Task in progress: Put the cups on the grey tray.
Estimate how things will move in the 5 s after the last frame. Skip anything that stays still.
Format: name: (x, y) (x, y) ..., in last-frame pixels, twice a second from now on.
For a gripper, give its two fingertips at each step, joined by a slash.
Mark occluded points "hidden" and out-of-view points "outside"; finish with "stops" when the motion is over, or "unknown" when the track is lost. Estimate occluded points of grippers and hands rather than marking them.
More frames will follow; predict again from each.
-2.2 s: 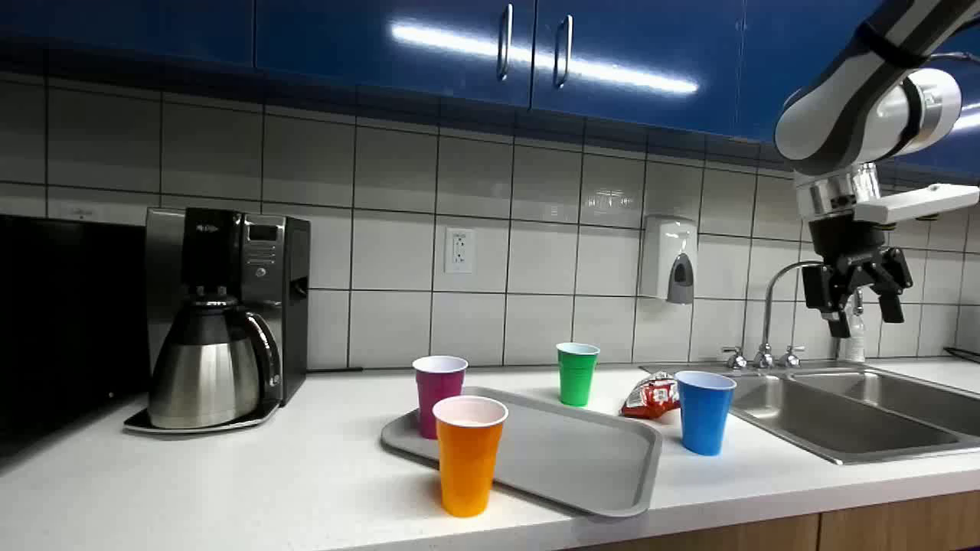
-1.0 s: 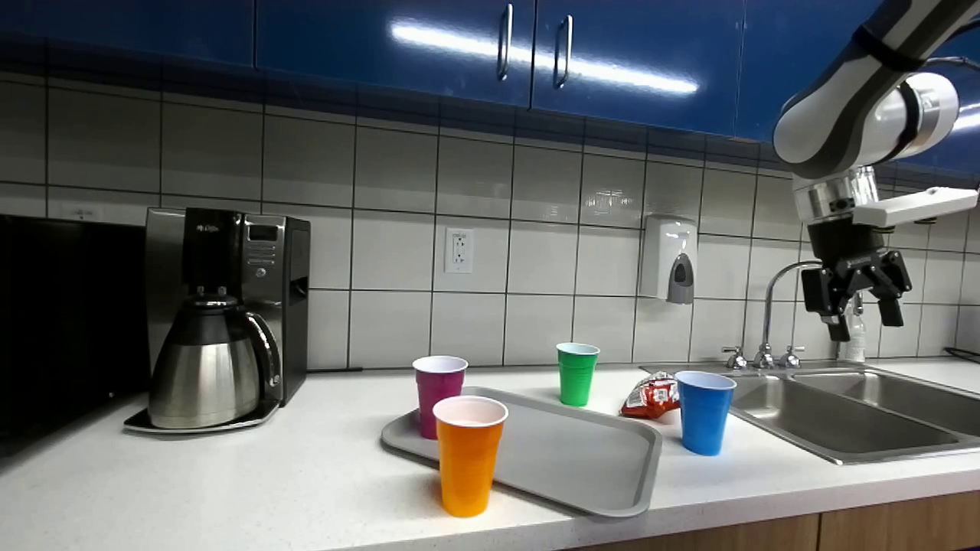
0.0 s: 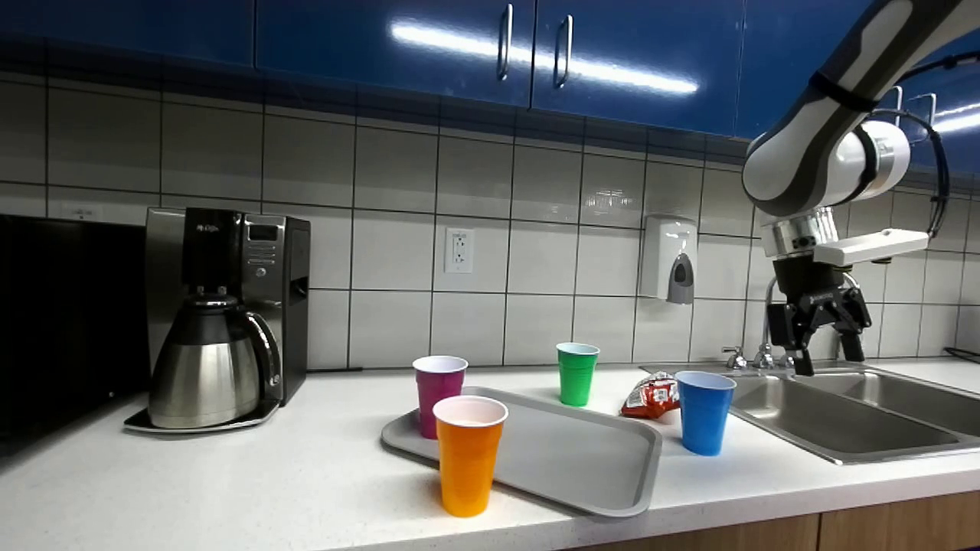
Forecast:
blue plastic cup: (704, 412) (704, 412) (704, 412) (704, 412) (704, 412) (707, 412) (709, 411) (706, 405) (691, 392) (665, 385) (646, 389)
gripper: (852, 360)/(809, 375) (818, 367)/(773, 377) (787, 366)/(743, 374) (763, 372)/(720, 379) (758, 384)/(715, 392) (749, 395)/(723, 399) (734, 397)/(731, 398) (731, 390)/(728, 390) (718, 378)/(715, 378) (690, 368)/(688, 368) (671, 373)/(668, 373)

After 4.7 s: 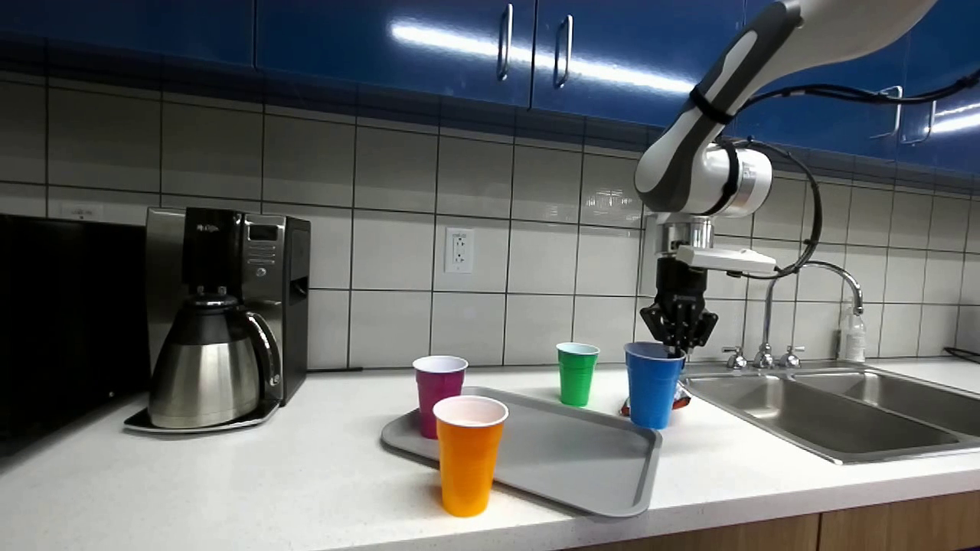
blue plastic cup: (652, 384) (642, 394) (639, 403) (636, 405) stops
gripper: (678, 369)/(676, 369) (668, 380)/(665, 380) (665, 388)/(662, 388) (662, 390)/(659, 390) (660, 392)/(657, 392) (668, 396)/(650, 396) (682, 389)/(638, 388) (680, 365)/(634, 364) (667, 339)/(624, 337) stops

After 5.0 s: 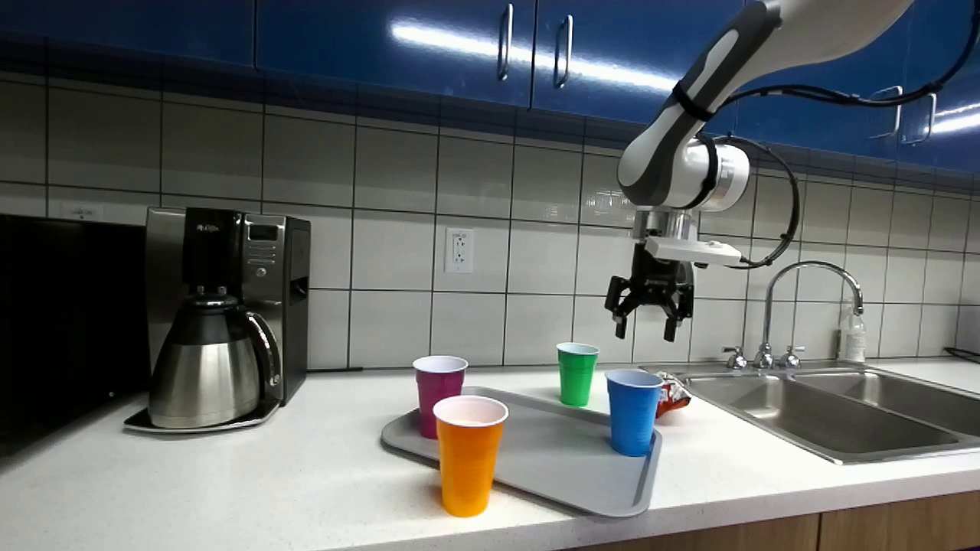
gripper: (666, 340)/(623, 338) (656, 357)/(613, 356) (630, 355)/(589, 353) (609, 346)/(569, 344) (591, 348)/(551, 344) (581, 347)/(542, 342) (576, 359)/(538, 353) (567, 363)/(544, 360) (558, 363)/(555, 363) (556, 358)/(554, 358) (557, 351)/(554, 351)

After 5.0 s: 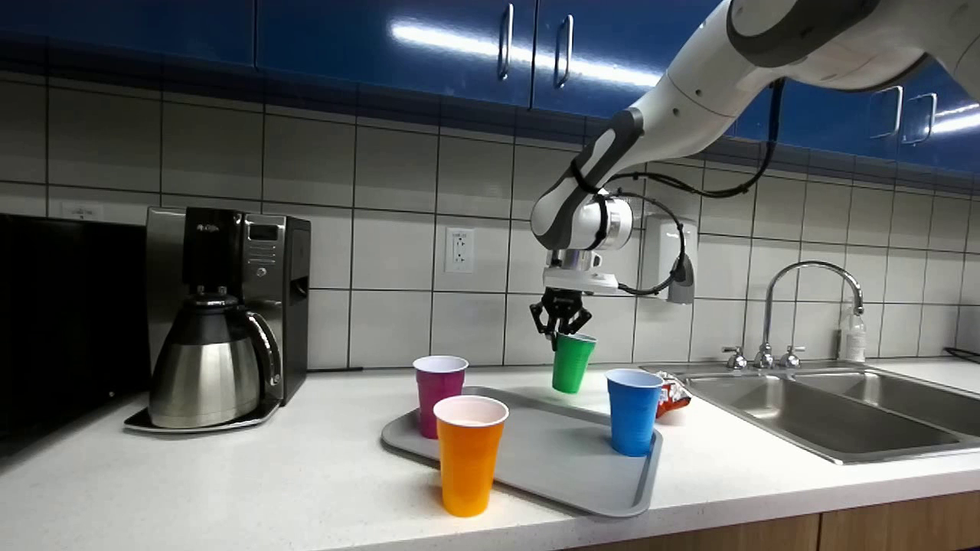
green plastic cup: (571, 361) (577, 354) (571, 356) (566, 362) (560, 375) (559, 384) (559, 387) stops
gripper: (557, 351)/(554, 351) (562, 344)/(560, 344) (558, 346)/(556, 346) (548, 349)/(546, 350) (545, 365)/(543, 365) (544, 375)/(542, 376) (545, 378)/(543, 379) (537, 384)/(535, 384) (541, 385)/(532, 388) (550, 373)/(524, 384) (552, 350)/(521, 360)

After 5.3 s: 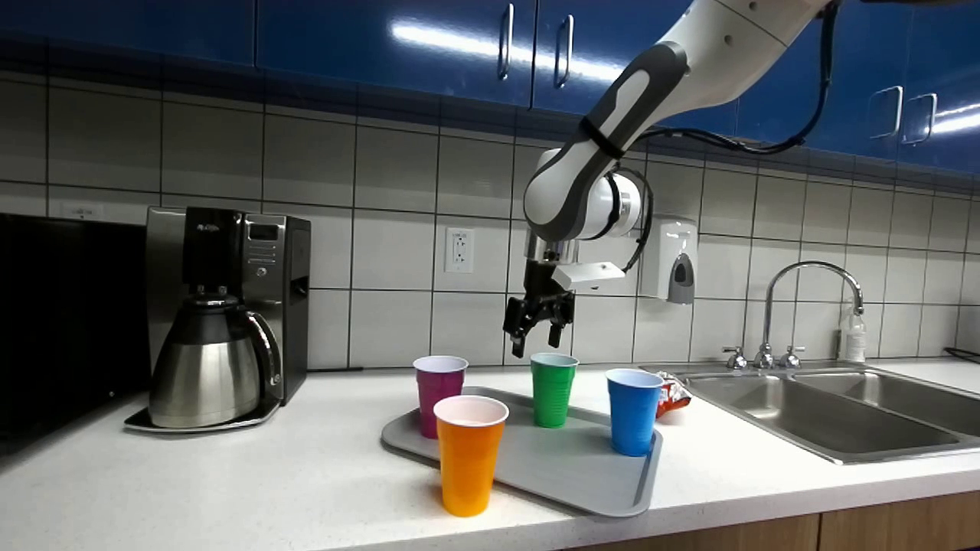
gripper: (551, 346)/(520, 356) (551, 346)/(520, 357) (551, 346)/(520, 357) (550, 349)/(519, 359) (545, 347)/(515, 358) (543, 341)/(512, 352) (541, 339)/(510, 351) (540, 348)/(510, 363) (529, 353)/(501, 369) (519, 366)/(494, 384) (514, 374)/(492, 393)

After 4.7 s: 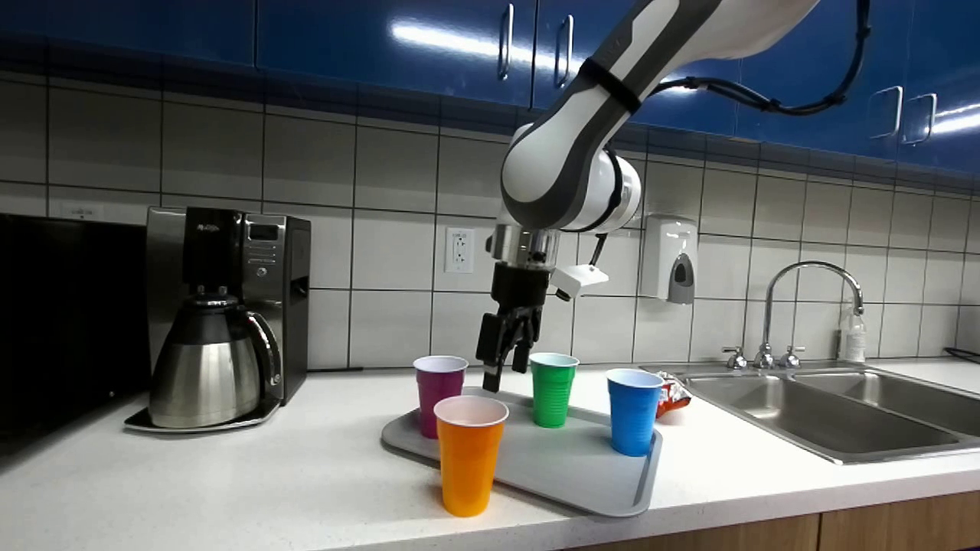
orange plastic cup: (469, 453) (469, 453) (469, 453) (469, 453) (469, 453) (469, 453) (466, 452) (459, 442) (451, 427) (453, 405) (478, 380)
gripper: (516, 371)/(493, 390) (511, 374)/(491, 394) (504, 383)/(485, 404) (502, 398)/(483, 419) (495, 407)/(475, 429) (488, 420)/(472, 438) (478, 436)/(474, 442) (469, 438)/(468, 438) (454, 429)/(453, 429) (468, 395)/(467, 395) (490, 375)/(489, 375)

